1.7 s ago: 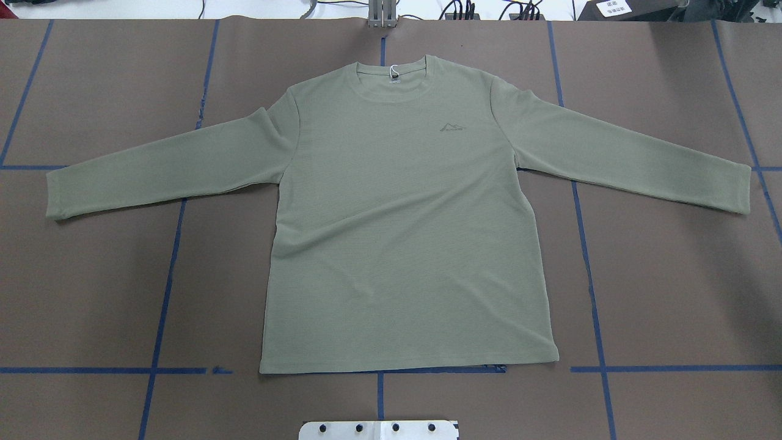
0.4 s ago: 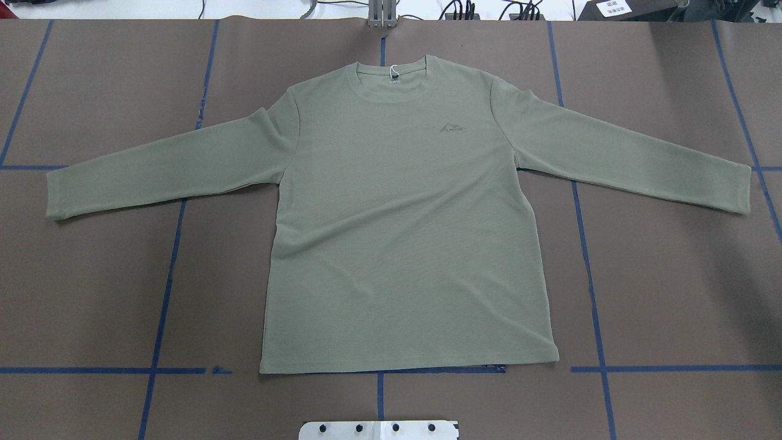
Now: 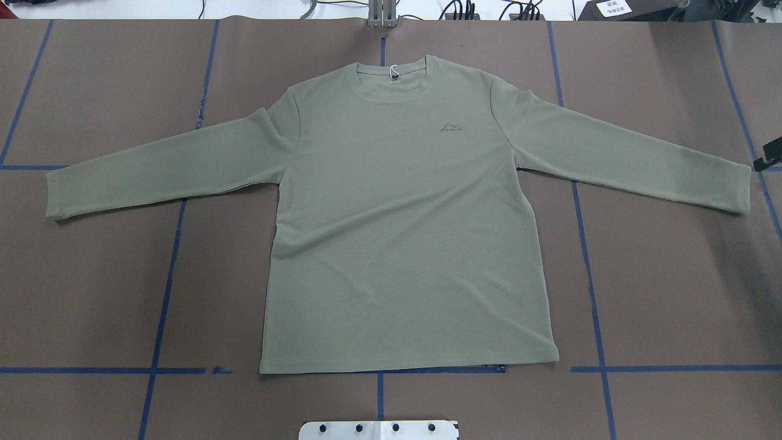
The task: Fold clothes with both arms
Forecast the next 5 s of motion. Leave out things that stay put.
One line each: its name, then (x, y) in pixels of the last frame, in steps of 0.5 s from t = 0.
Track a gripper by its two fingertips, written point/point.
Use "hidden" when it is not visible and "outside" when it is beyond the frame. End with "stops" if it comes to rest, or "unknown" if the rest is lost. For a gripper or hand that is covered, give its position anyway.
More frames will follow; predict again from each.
robot's right gripper: (757, 167)/outside (740, 158)/(776, 164) (738, 157)/(773, 163) (738, 158)/(771, 164) (731, 161)/(763, 166) (728, 167)/(758, 172) stops

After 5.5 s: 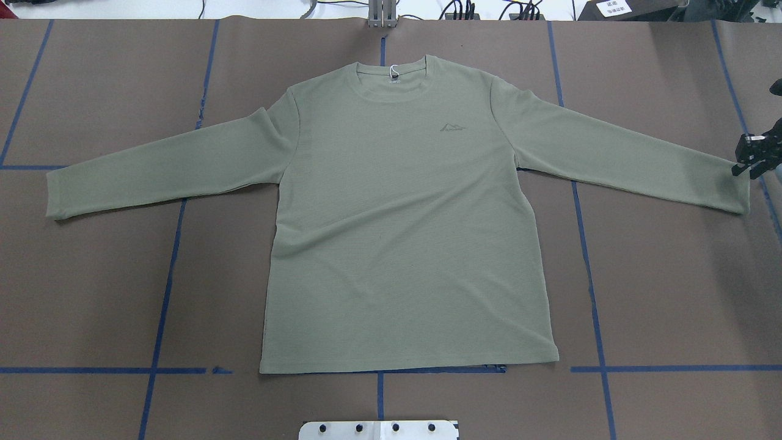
olive green long-sleeve shirt: (403, 208) (403, 208) (403, 208) (395, 209) (386, 211) (381, 212) stops
robot's left gripper: outside outside outside outside outside outside outside outside/(13, 109) outside/(27, 133) (20, 137)/(53, 147) (37, 158)/(68, 167)
robot's right gripper: (733, 173)/(750, 177) (739, 174)/(741, 174) (721, 146)/(723, 146) (623, 125)/(625, 125) (440, 112)/(441, 112) (354, 119)/(355, 120) (324, 141)/(326, 142) (306, 150)/(316, 155) (314, 130)/(355, 150) (441, 122)/(481, 145) (508, 118)/(548, 140)

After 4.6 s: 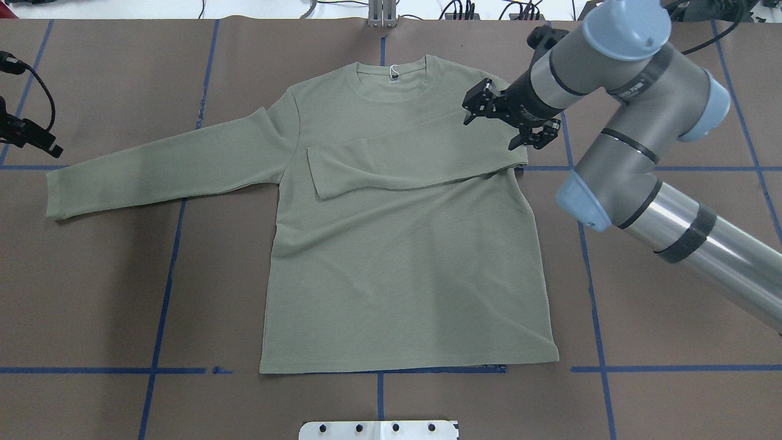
olive green long-sleeve shirt: (379, 214) (379, 214) (379, 214) (379, 214) (379, 214) (379, 214) (383, 213) (393, 215) (404, 220) stops
robot's left gripper: (26, 144)/(59, 154) (37, 159)/(68, 168) (38, 166)/(67, 174) (45, 173)/(72, 181) (50, 178)/(74, 185) (67, 176)/(74, 178) (101, 153)/(102, 153) (224, 128)/(225, 128) (394, 123)/(395, 122) (482, 121)/(483, 120) (502, 126)/(506, 124)
robot's right gripper: (462, 122)/(503, 145) (516, 118)/(556, 140) (529, 122)/(569, 144) (532, 125)/(573, 146) (532, 124)/(573, 146) (537, 129)/(578, 151) (545, 131)/(586, 153) (591, 143)/(633, 160) (641, 151)/(685, 165) (662, 155)/(706, 167) (663, 155)/(708, 168)

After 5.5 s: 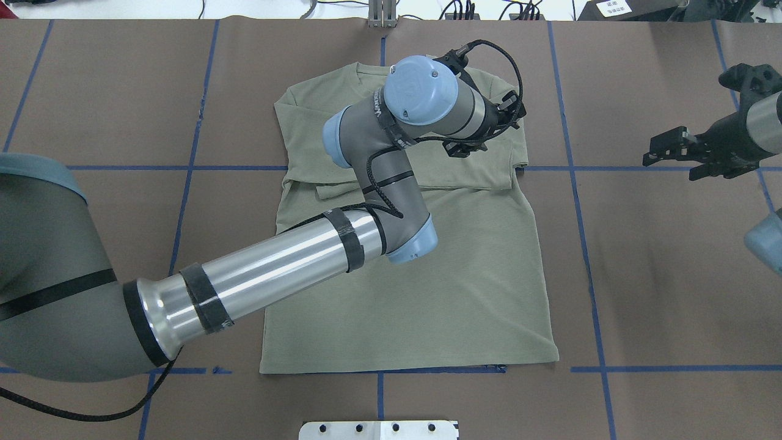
robot's left gripper: (485, 145)/(513, 125) (406, 170)/(433, 155) (355, 169)/(381, 156) (341, 173)/(367, 159) (330, 178)/(356, 165) (329, 179)/(355, 165) (327, 179)/(353, 166) (308, 210)/(333, 195) (274, 309)/(304, 295) (258, 356)/(288, 343) (255, 364)/(284, 352)
robot's right gripper: (642, 163)/(686, 176) (569, 216)/(612, 236) (521, 300)/(563, 323) (527, 341)/(566, 365) (534, 346)/(567, 366) (541, 349)/(563, 363) (551, 354)/(552, 355) stops

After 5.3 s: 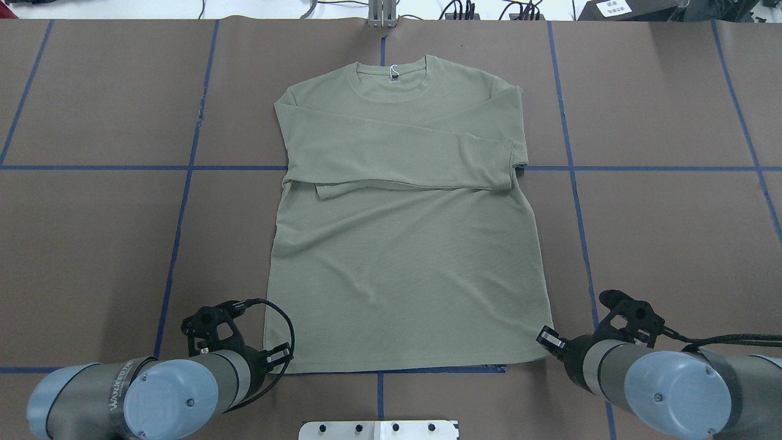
olive green long-sleeve shirt: (404, 221) (404, 225) (404, 235) (406, 257) (403, 223) (400, 188) (400, 172) (398, 165) stops
robot's left gripper: (260, 363)/(282, 354) (269, 359)/(270, 359) (253, 384)/(254, 384) (255, 403)/(256, 402) (257, 295)/(258, 295) (260, 174)/(261, 174) (260, 124)/(261, 124) (265, 108)/(266, 108) (266, 108)/(267, 107) (257, 105)/(274, 99) (259, 104)/(277, 98)
robot's right gripper: (552, 348)/(553, 349) (550, 348)/(551, 349) (553, 370)/(554, 371) (580, 386)/(582, 387) (567, 298)/(569, 299) (545, 173)/(547, 173) (534, 112)/(535, 112) (524, 101)/(525, 101) (521, 102)/(526, 104) (518, 107)/(540, 114) (522, 168)/(547, 182)

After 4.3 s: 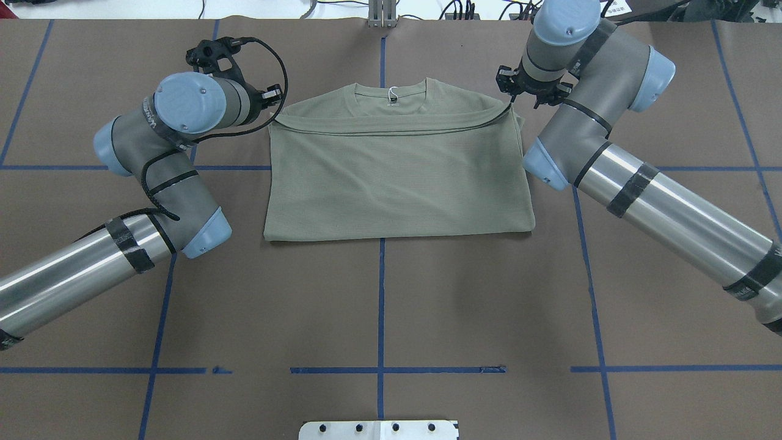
olive green long-sleeve shirt: (398, 165) (398, 165) (398, 165) (398, 165) (398, 165) (400, 167) (422, 195) (462, 250) (470, 287) stops
robot's left gripper: (258, 106)/(272, 102) (259, 103)/(276, 97) (260, 107)/(278, 101) (262, 106)/(279, 100) (262, 106)/(279, 100) (263, 106)/(280, 99) (270, 118)/(287, 111) (300, 165)/(317, 155) (310, 204)/(330, 191) (300, 233)/(321, 220) (301, 260)/(322, 249)
robot's right gripper: (514, 100)/(534, 106) (524, 146)/(549, 157) (523, 186)/(546, 205) (516, 201)/(539, 222) (514, 208)/(536, 226) (530, 222)/(531, 223) (542, 279)/(543, 280) (552, 386)/(553, 386) (545, 439)/outside (542, 348)/(583, 378) (571, 269)/(613, 296)

